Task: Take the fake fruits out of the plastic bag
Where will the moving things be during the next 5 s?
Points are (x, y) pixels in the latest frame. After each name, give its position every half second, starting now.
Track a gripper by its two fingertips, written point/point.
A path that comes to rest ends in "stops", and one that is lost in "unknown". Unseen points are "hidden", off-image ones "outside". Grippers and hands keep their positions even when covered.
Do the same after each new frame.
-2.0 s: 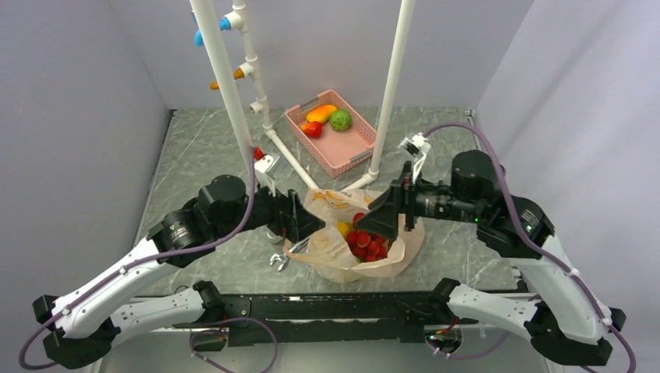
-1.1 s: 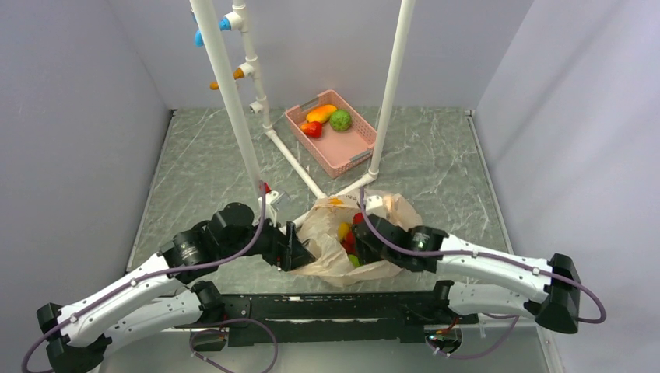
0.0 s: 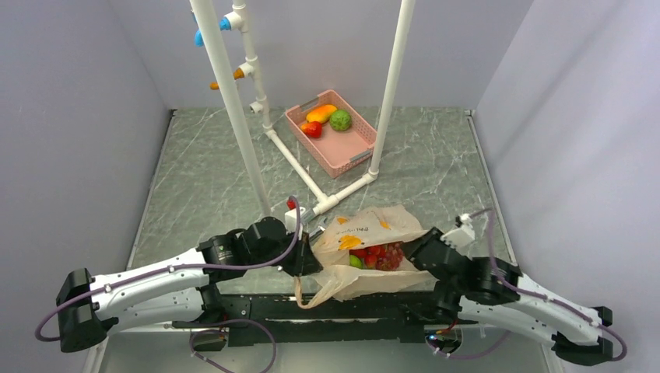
translucent plastic bag: (366, 254) (369, 252) (368, 237) (369, 231) (379, 236) (381, 242) (374, 235) (367, 231) (368, 231) (368, 233) (369, 238)
bunch of red lychees: (376, 252) (369, 247) (364, 231) (365, 232) (369, 233) (370, 235) (368, 232) (365, 231) (364, 231) (369, 217) (364, 177)
bunch of purple-red grapes: (391, 257) hidden hidden hidden hidden (389, 250) (389, 245) (386, 243) (386, 244) (387, 244) (386, 237)
robot's left gripper: (322, 267)/(322, 267) (321, 266)/(324, 268) (331, 274)/(331, 274) (321, 261)/(340, 270) (334, 239)/(340, 241) (329, 244)/(339, 248) (335, 240)/(348, 245) (325, 238)/(339, 241) (328, 236)/(342, 239) (328, 237)/(341, 241) (323, 253)/(330, 255)
robot's right gripper: (402, 244)/(409, 248) (359, 253)/(377, 250) (353, 191)/(374, 193) (362, 214)/(385, 209) (391, 246)/(410, 252) (369, 220)/(389, 218) (356, 205)/(374, 201) (354, 207)/(355, 207) (362, 205)/(363, 204) (376, 182)/(377, 181) (388, 136)/(389, 136)

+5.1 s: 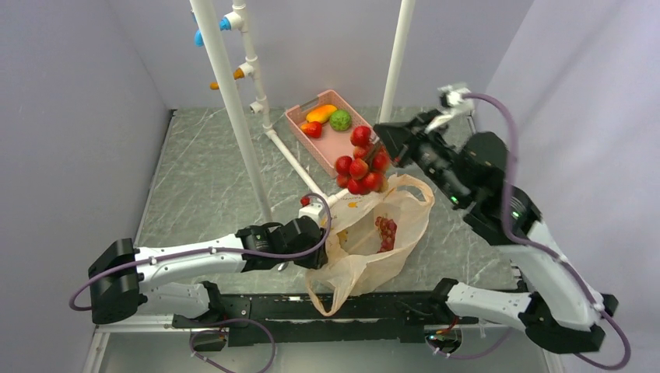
bunch of red lychees: (361, 163) (336, 129) (332, 119) (340, 128) (335, 144) stops
robot's left gripper: (319, 257)/(327, 260) (317, 260)/(324, 262) (313, 265)/(320, 267) (313, 263)/(320, 266) (314, 260)/(323, 263) (319, 256)/(328, 258) (319, 253)/(329, 256) (314, 246)/(324, 249) (317, 244)/(333, 249) (308, 251)/(329, 258) (300, 258)/(324, 266)
robot's right gripper: (376, 124)/(377, 124) (331, 93)/(332, 92) (319, 88)/(320, 88) (332, 99)/(333, 98) (319, 103)/(337, 96) (331, 105)/(354, 100) (356, 209)/(364, 204) (356, 232)/(365, 228) (352, 234)/(362, 230) (355, 241)/(368, 238) (334, 268)/(348, 261)

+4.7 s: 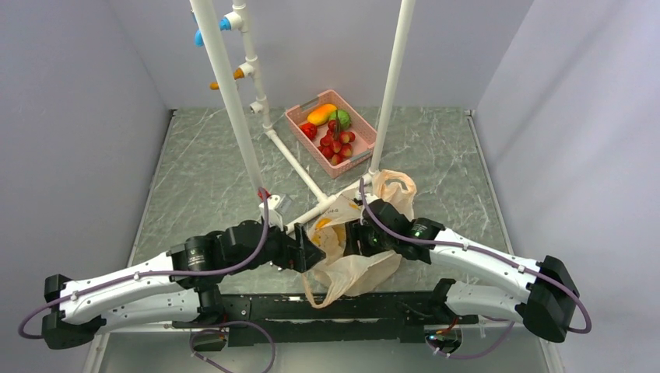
translucent plastic bag: (359, 239) (359, 246) (361, 251) (369, 254) (378, 252) (381, 249) (377, 248) (373, 247) (374, 241) (376, 234) (376, 240)
bunch of purple-red grapes: hidden hidden hidden hidden (387, 254) (386, 254) (385, 248) (383, 244) hidden (373, 238) (370, 241)
robot's left gripper: (302, 246)/(325, 254) (309, 265)/(326, 271) (315, 275)/(315, 275) (317, 283)/(317, 283) (323, 277)/(323, 277) (332, 269)/(332, 269) (332, 273)/(332, 273) (334, 271)/(334, 271) (342, 255)/(342, 255) (341, 245)/(341, 245) (323, 261)/(323, 261)
robot's right gripper: (344, 255)/(360, 249) (337, 265)/(353, 258) (355, 255)/(374, 251) (362, 268)/(379, 269) (357, 240)/(382, 238) (372, 240)/(385, 239) (377, 232)/(403, 235) (371, 233)/(398, 235) (378, 230)/(383, 230) (374, 223)/(378, 222) (370, 223)/(375, 222)

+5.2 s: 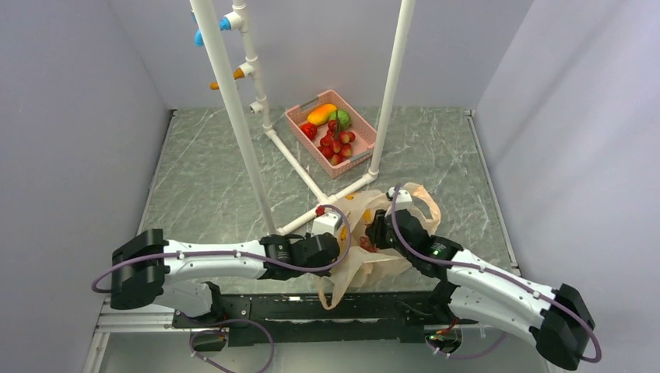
translucent plastic bag: (376, 242) (373, 245) (373, 243) (372, 238) (371, 237) (365, 237) (360, 241) (361, 241) (363, 241) (371, 242) (376, 241)
bunch of purple-red grapes: (369, 242) hidden hidden (370, 235) (365, 237) (359, 242) (352, 246) (352, 246) (353, 247) (356, 248) (361, 245)
robot's left gripper: (330, 263)/(330, 263) (343, 270)/(343, 270) (343, 269)/(343, 269) (332, 268)/(332, 268) (331, 264)/(331, 264) (333, 264)/(333, 264) (330, 257)/(330, 257) (334, 262)/(334, 262) stops
robot's right gripper: (367, 229)/(374, 229) (361, 236)/(383, 233) (370, 234)/(377, 234) (370, 216)/(375, 215) (361, 228)/(366, 227) (352, 234)/(356, 233) (349, 240)/(354, 238) (347, 242)/(354, 240) (348, 244)/(356, 241) (352, 248)/(365, 243) (361, 245)/(386, 241)

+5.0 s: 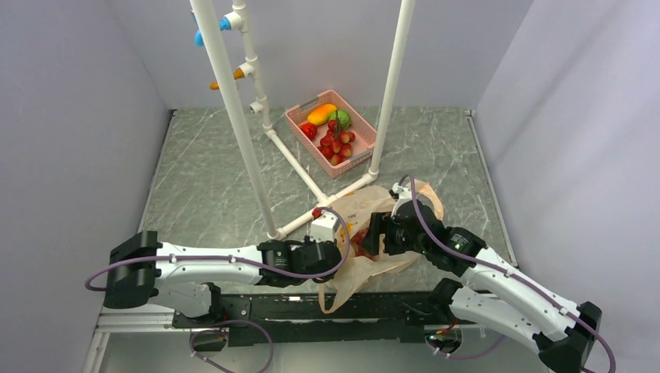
bunch of purple-red grapes: (361, 244) (361, 244) (361, 242) (366, 235) (371, 236) (358, 212) (331, 162) (327, 144) (325, 143) stops
robot's left gripper: (333, 262)/(333, 262) (333, 262)/(333, 262) (331, 263)/(331, 263) (330, 263)/(330, 263) (329, 262)/(329, 262) (322, 264)/(322, 264) (322, 265)/(322, 265) (322, 266)/(322, 266) (320, 267)/(320, 267) (319, 266)/(319, 266) (317, 259)/(317, 259)
robot's right gripper: (362, 244)/(383, 241) (357, 245)/(378, 243) (361, 245)/(374, 244) (366, 229)/(367, 229) (370, 230)/(371, 230) (359, 213)/(360, 213) (331, 150)/(331, 150) (323, 125)/(323, 125) (318, 120)/(336, 113) (329, 145)/(350, 138) (350, 215)/(362, 202)

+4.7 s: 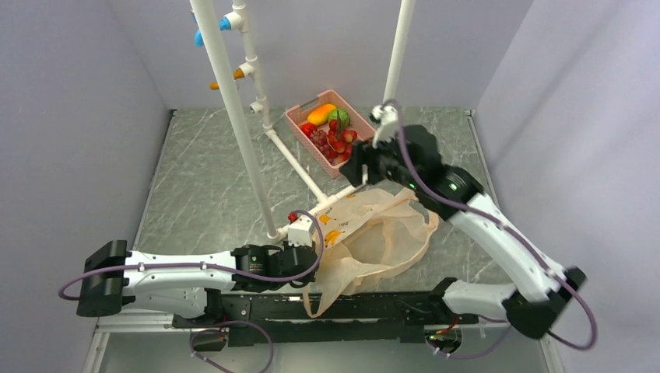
translucent plastic bag: (371, 247) (371, 245) (372, 241) (368, 236) (360, 235) (356, 239) stops
robot's left gripper: (316, 265)/(316, 265) (322, 252)/(322, 252) (326, 240)/(326, 240) (332, 238)/(332, 238) (335, 236)/(335, 236) (331, 245)/(331, 245) (319, 255)/(319, 255) (310, 262)/(310, 262) (312, 265)/(312, 265) stops
robot's right gripper: (341, 168)/(360, 159) (354, 235)/(358, 230) (358, 238)/(365, 234) (344, 243)/(358, 238) (331, 261)/(350, 248) (327, 275)/(345, 260) (332, 256)/(347, 247) (343, 242)/(358, 232) (339, 235)/(354, 224) (328, 185)/(347, 177) (320, 149)/(338, 144)

